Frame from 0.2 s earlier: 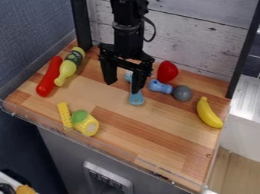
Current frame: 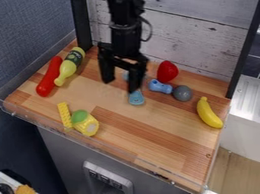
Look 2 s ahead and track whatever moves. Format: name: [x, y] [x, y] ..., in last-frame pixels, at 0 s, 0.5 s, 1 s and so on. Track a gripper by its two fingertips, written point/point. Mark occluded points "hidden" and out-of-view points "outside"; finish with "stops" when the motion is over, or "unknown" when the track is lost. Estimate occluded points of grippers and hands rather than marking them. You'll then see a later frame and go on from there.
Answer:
yellow-green toy bottle: [71, 65] [71, 65] [70, 65] [67, 64] [66, 63]
black robot gripper: [108, 82]/[132, 92] [90, 58]/[102, 69] [82, 50]/[87, 59] [77, 53]/[87, 62] [74, 55]/[87, 63]

